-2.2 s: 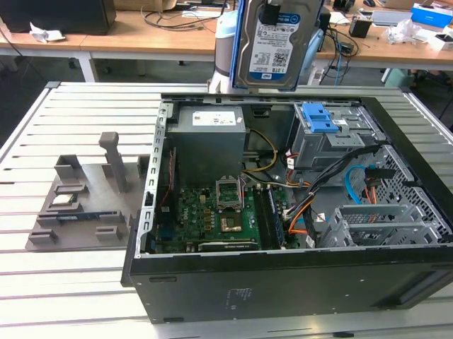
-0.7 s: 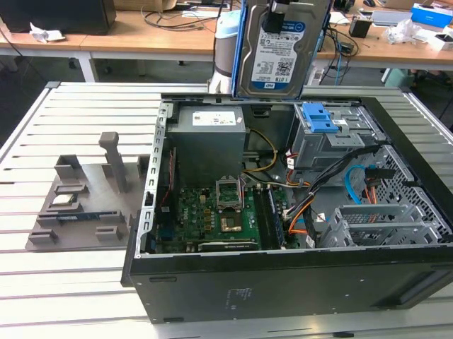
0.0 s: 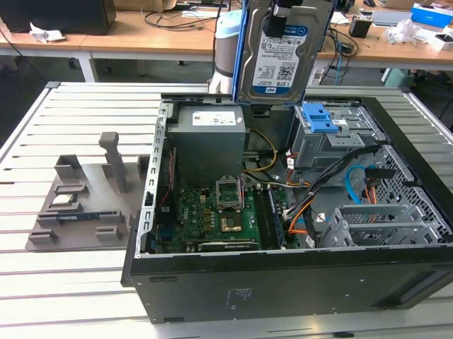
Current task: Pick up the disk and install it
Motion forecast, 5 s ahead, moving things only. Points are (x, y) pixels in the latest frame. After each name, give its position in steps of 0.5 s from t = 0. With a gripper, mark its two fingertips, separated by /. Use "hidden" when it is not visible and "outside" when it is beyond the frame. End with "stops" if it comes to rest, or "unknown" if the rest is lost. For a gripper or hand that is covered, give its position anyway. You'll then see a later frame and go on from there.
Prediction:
hard drive in blue caddy: (280, 49) (281, 53) (283, 57) (286, 62) (289, 66) (292, 72) (297, 86) (303, 99) (310, 113) (319, 130) (324, 136)
black two-finger gripper: (274, 36)/(273, 29) (276, 40)/(274, 32) (277, 44)/(275, 36) (279, 49)/(277, 40) (281, 54)/(279, 45) (284, 60)/(282, 51) (290, 75)/(287, 65) (296, 90)/(293, 79) (302, 105)/(299, 93) (311, 125)/(306, 111) (316, 132)/(311, 118)

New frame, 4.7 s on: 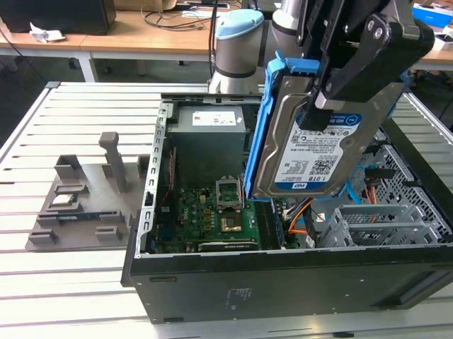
hard drive in blue caddy: (321, 133) (327, 138) (337, 141) (354, 142) (371, 142) (388, 143) (399, 144) (406, 146) (410, 147) (414, 149) (417, 150)
black two-finger gripper: (312, 129)/(308, 115) (318, 134)/(314, 120) (330, 137)/(325, 124) (352, 139)/(346, 125) (373, 140)/(366, 127) (394, 141)/(386, 128) (406, 142)/(398, 129) (413, 144)/(406, 131) (417, 145)/(409, 133) (420, 146)/(412, 134) (423, 148)/(416, 135)

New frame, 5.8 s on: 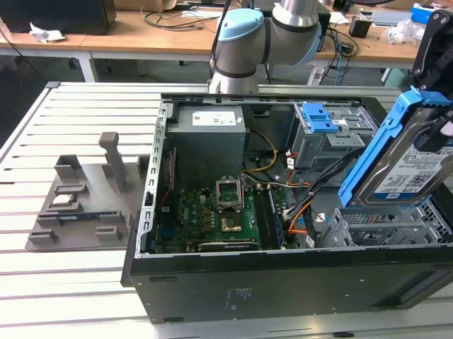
hard drive in blue caddy: (423, 152) (421, 155) (420, 158) (418, 160) (417, 163) (416, 165) (415, 166) (415, 166) (417, 165) (420, 165) (420, 170)
black two-finger gripper: (428, 150)/(420, 138) (426, 153)/(418, 141) (423, 156)/(415, 144) (421, 158)/(414, 146) (420, 160)/(412, 149) (418, 162)/(411, 151) (417, 164)/(410, 153) (417, 164)/(410, 153) (420, 163)/(412, 152) (424, 162)/(417, 151) (423, 167)/(416, 155)

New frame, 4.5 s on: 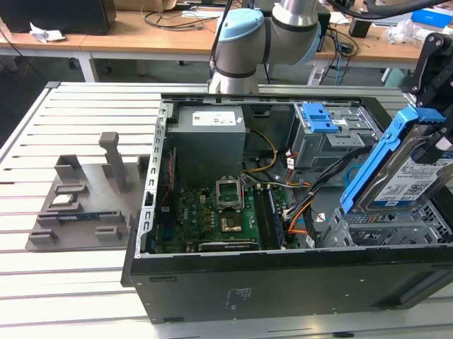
hard drive in blue caddy: (420, 165) (420, 170) (420, 175) (417, 180) (412, 185) (408, 191) (405, 194) (398, 201) (389, 211) (379, 221) (370, 230)
black two-finger gripper: (424, 162)/(417, 151) (423, 167)/(416, 155) (422, 171)/(415, 160) (417, 176)/(410, 165) (412, 183)/(405, 172) (407, 189)/(401, 178) (404, 192)/(398, 182) (402, 195)/(395, 182) (401, 196)/(392, 180) (400, 198)/(389, 179) (399, 200)/(386, 177)

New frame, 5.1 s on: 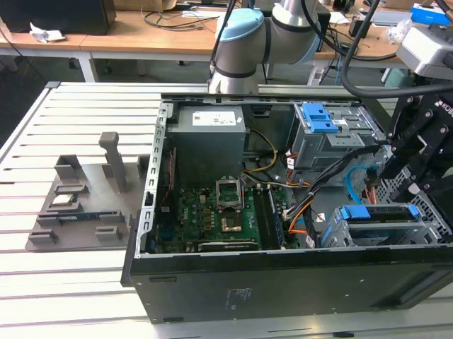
black two-finger gripper: (399, 200)/(386, 177) (398, 198)/(386, 179) (397, 196)/(387, 181) (395, 193)/(388, 183) (394, 191)/(388, 185) (397, 191)/(392, 185) (400, 192)/(395, 186) (401, 192)/(396, 186) (401, 192)/(396, 186) (403, 194)/(395, 185) (406, 198)/(393, 181)

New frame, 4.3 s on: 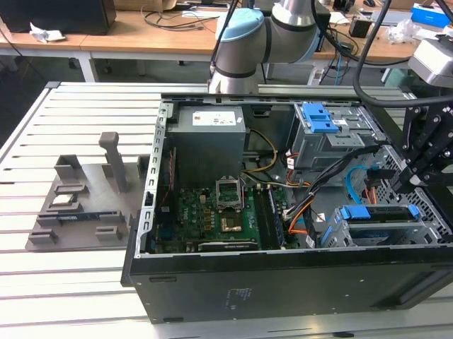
black two-finger gripper: (401, 192)/(396, 186) (404, 197)/(394, 182) (404, 195)/(391, 178) (400, 185)/(387, 173) (398, 179)/(385, 166) (396, 173)/(385, 158) (395, 167)/(384, 151) (393, 162)/(382, 147) stops

